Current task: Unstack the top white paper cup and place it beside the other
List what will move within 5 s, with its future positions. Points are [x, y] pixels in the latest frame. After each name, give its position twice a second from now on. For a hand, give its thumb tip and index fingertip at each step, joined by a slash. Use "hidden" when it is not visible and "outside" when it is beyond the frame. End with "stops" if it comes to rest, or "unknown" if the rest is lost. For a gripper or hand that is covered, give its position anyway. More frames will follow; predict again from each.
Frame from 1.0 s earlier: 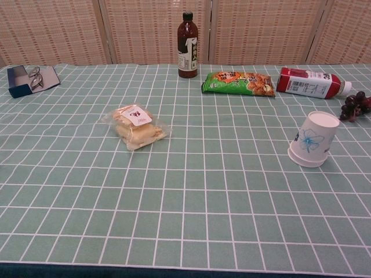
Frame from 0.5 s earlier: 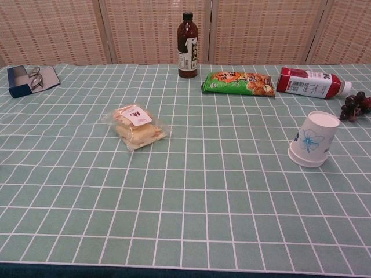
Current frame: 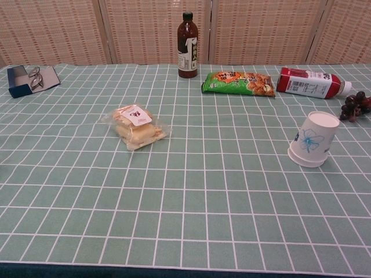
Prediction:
white paper cup with large blue flower: [314, 138] [314, 138] [314, 138] [314, 138] [314, 138] [314, 137] [315, 131] [321, 111] [342, 84] [370, 96] [370, 125]
five-fingered robot hand: outside [370, 135]/[346, 89] [347, 132]/[314, 88] [336, 131]/[305, 96] [329, 133]/[303, 106] [326, 132]/[303, 113] [326, 126]/[305, 109] [333, 106]/[311, 88] [350, 78]/[324, 57] outside outside

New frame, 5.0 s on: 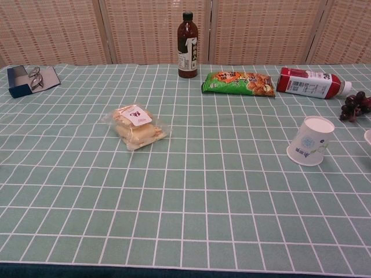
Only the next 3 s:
white paper cup with large blue flower: [370, 125] [370, 134] [370, 141] stops
five-fingered robot hand: outside outside [370, 136]/[365, 118] [370, 133]/[355, 106] outside outside outside

